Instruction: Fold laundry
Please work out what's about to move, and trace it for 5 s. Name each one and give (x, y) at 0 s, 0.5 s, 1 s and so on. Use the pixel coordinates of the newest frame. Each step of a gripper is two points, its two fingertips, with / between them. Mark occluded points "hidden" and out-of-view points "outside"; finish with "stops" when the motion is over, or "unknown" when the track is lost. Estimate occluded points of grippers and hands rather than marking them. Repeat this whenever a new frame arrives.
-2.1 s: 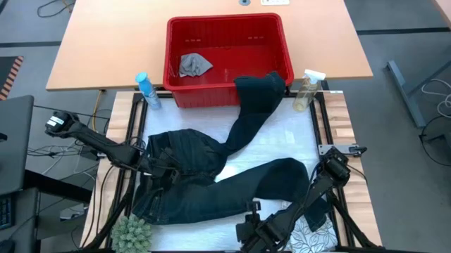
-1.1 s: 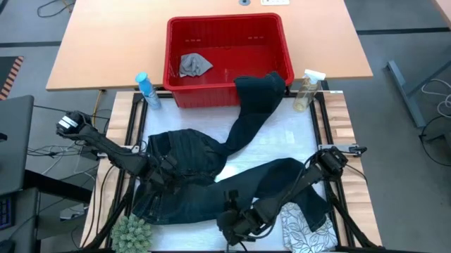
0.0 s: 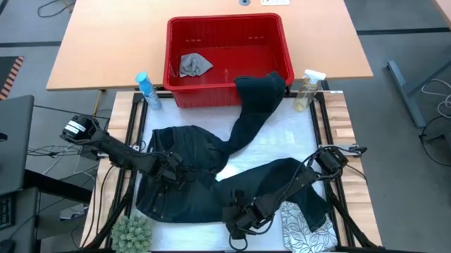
robot's left gripper: (173, 172)/(173, 172) (164, 160)/(164, 160) (174, 168)/(174, 168) (173, 179)/(173, 179) (176, 180)/(176, 180) (204, 162)/(204, 162) (205, 156)/(205, 156) (204, 161)/(204, 161) (203, 163)/(203, 163) (201, 165)/(201, 165) (201, 168)/(201, 168)
robot's right gripper: (227, 216)/(227, 212) (229, 217)/(229, 213) (221, 205)/(221, 201) (219, 199)/(220, 196) (240, 222)/(239, 219) (245, 221)/(244, 218) (252, 207)/(251, 199) (265, 202)/(265, 194) (265, 200)/(265, 200) (266, 200)/(266, 199) (263, 206)/(263, 205)

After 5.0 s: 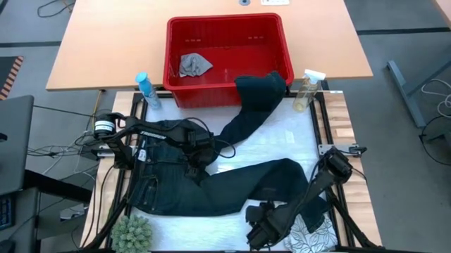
robot's left gripper: (201, 168)/(201, 168) (201, 168)/(201, 168) (201, 168)/(201, 168) (201, 168)/(201, 168) (201, 168)/(201, 168) (201, 167)/(201, 167) (200, 164)/(200, 164) (210, 164)/(210, 164) (217, 188)/(217, 188) (218, 192)/(218, 192) (212, 194)/(212, 194)
robot's right gripper: (263, 206)/(263, 205) (260, 204)/(262, 191) (264, 197)/(265, 192) (272, 199)/(272, 199) (288, 214)/(288, 213) (292, 227)/(292, 225) (294, 235)/(294, 233) (289, 237)/(290, 235) (312, 243)/(317, 236) (321, 246)/(328, 236) (323, 232)/(324, 232)

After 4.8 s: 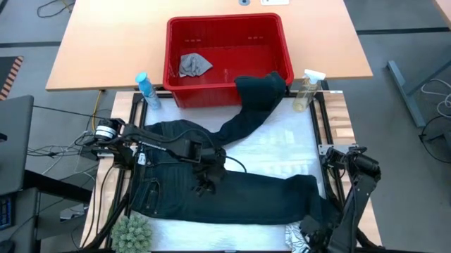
robot's left gripper: (215, 194)/(215, 194) (210, 194)/(210, 194) (210, 193)/(210, 193) (205, 193)/(205, 193) (206, 194)/(206, 194) (219, 179)/(219, 179) (195, 139)/(195, 139) (185, 145)/(185, 145) (199, 143)/(199, 143) (193, 151)/(193, 151) (189, 151)/(189, 151)
robot's right gripper: (322, 238)/(327, 232) (318, 230)/(318, 230) (308, 221)/(308, 221) (346, 236)/(346, 235) (348, 244)/(350, 239) (305, 242)/(309, 237) (256, 141)/(259, 134) (263, 117)/(261, 110) (276, 115)/(274, 107) (277, 109)/(277, 109) (270, 114)/(270, 114)

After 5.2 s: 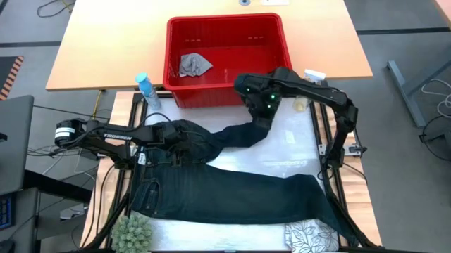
robot's right gripper: (264, 120)/(264, 120) (262, 126)/(263, 123) (280, 132)/(280, 122) (285, 127)/(285, 126) (274, 140)/(274, 139) (248, 151)/(248, 151) (267, 111)/(268, 110) (272, 108)/(274, 106) (266, 103)/(270, 98) (269, 139)/(270, 132) (278, 152)/(277, 146)

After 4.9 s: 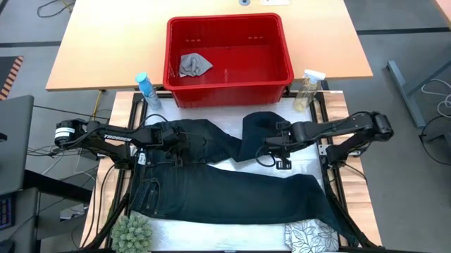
robot's right gripper: (276, 150)/(276, 144) (274, 156)/(271, 146) (274, 145)/(273, 142) (276, 149)/(276, 149) (271, 158)/(272, 155) (263, 153)/(272, 155) (271, 141)/(278, 145) (268, 133)/(275, 138) (266, 133)/(267, 133) (258, 126)/(258, 127) (258, 114)/(258, 115)

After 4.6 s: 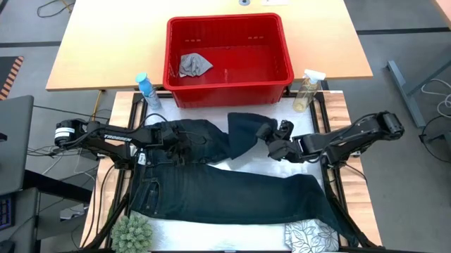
robot's right gripper: (258, 124)/(258, 124) (261, 111)/(261, 112) (275, 100)/(275, 100) (295, 114)/(296, 115) (289, 118)/(291, 119) (279, 110)/(282, 110) (279, 114)/(283, 109) (278, 135)/(275, 124) (278, 127)/(275, 122) (277, 142)/(277, 142) (270, 131)/(271, 131)

